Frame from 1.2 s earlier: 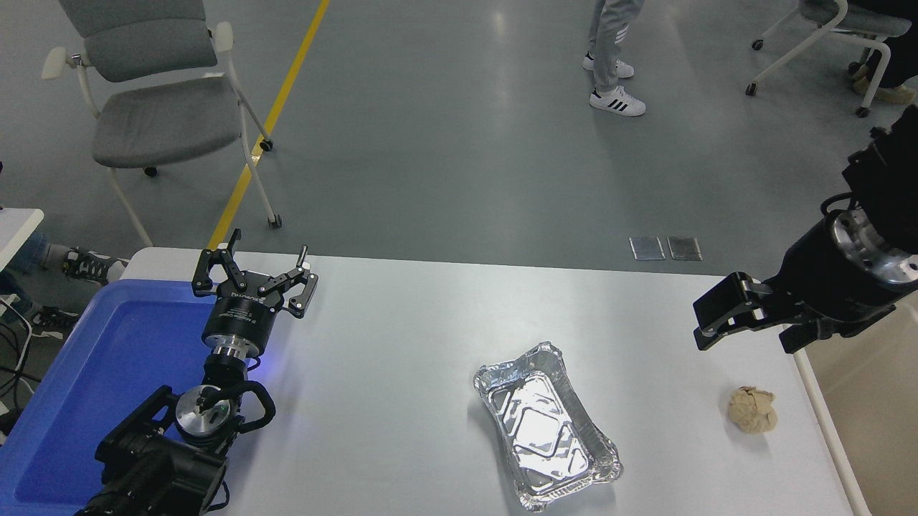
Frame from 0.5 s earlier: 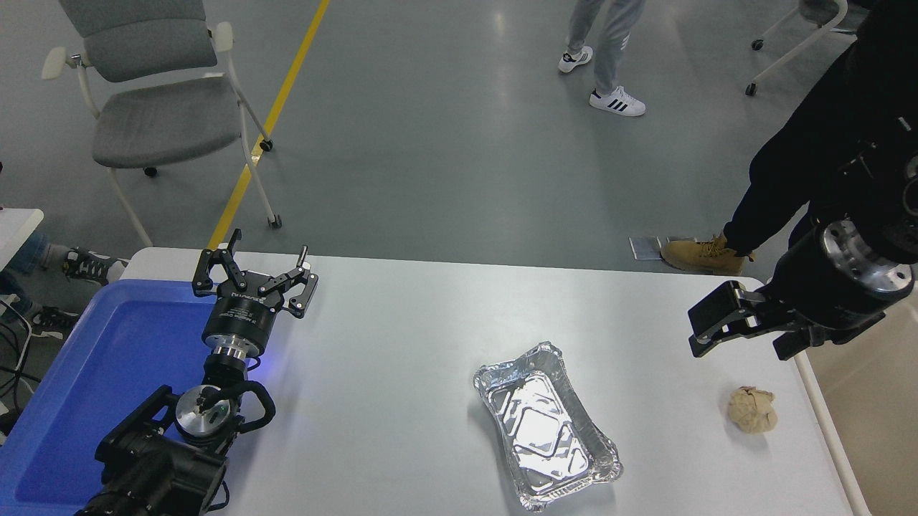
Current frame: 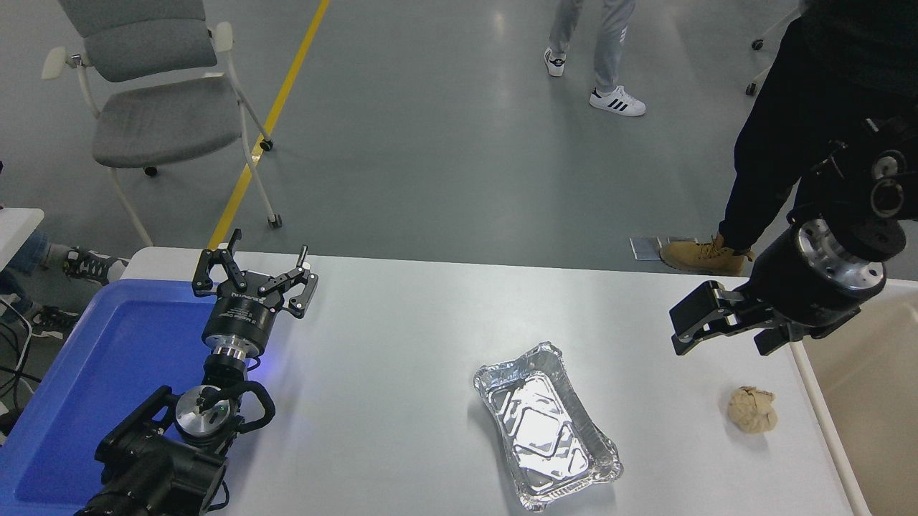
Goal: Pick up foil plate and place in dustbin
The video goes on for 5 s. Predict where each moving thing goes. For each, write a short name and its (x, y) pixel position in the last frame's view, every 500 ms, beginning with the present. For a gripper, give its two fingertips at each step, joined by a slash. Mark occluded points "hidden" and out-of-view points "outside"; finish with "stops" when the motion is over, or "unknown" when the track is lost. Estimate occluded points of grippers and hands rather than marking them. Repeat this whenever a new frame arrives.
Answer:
aluminium foil tray: (546, 426) (546, 426) (546, 426) (546, 426) (546, 426) (546, 426) (548, 417) (573, 392) (637, 319) (745, 229) (875, 149)
robot's right gripper: (681, 343)/(758, 344) (642, 333)/(711, 331) (553, 356)/(611, 347) (533, 381)/(586, 373) (538, 407)/(588, 399) (564, 411)/(567, 410) (567, 403)/(567, 403) (592, 382)/(592, 382) (666, 305)/(666, 305) (746, 208)/(746, 208) outside

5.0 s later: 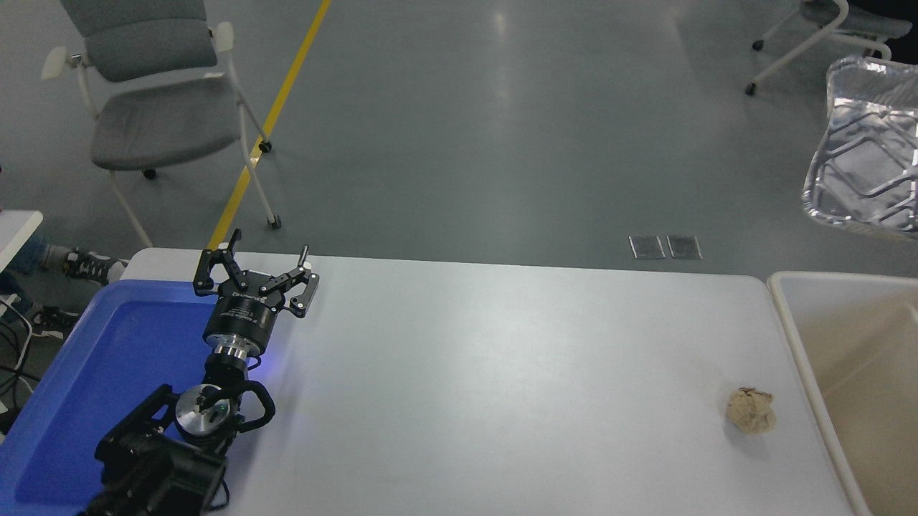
aluminium foil tray: (878, 148) (915, 197) (907, 296) (885, 367) (867, 412) (843, 442) stops
robot's right gripper: outside outside outside outside outside outside (898, 148)/(906, 207) (742, 141)/(783, 185) (637, 191)/(700, 208) (611, 300)/(681, 297) (651, 348)/(730, 351)

